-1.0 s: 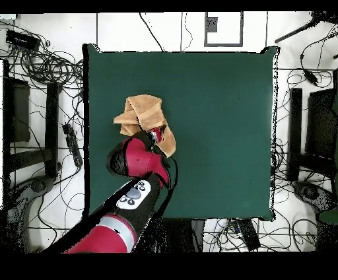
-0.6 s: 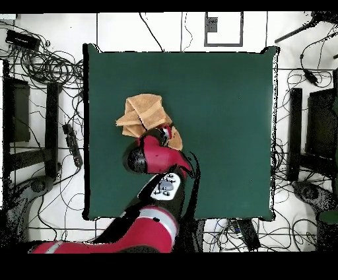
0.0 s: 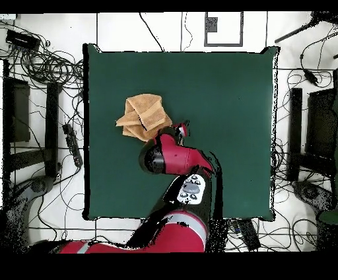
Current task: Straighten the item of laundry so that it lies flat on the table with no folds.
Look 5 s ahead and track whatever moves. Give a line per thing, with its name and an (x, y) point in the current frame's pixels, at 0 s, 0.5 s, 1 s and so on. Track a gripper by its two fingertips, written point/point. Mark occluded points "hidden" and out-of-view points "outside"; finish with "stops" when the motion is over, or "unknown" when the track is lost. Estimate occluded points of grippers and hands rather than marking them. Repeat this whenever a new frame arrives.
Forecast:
robot gripper: (186, 122)/(189, 124) (181, 121)/(183, 123) (177, 119)/(179, 122) (174, 116)/(176, 117) (163, 114)/(165, 116) (150, 117)/(152, 118) (142, 118)/(144, 120) (146, 115)/(148, 116) (152, 116)/(154, 118) stops

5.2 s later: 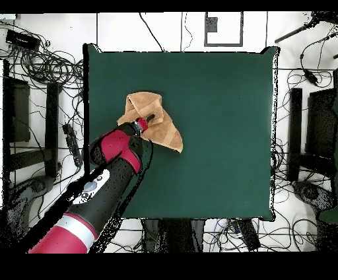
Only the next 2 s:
orange towel: (150, 122) (156, 117) (172, 107) (196, 95) (235, 87)
robot gripper: (152, 115)/(154, 117) (158, 110)/(160, 113) (175, 101)/(177, 104) (199, 90)/(201, 92) (234, 88)/(236, 89)

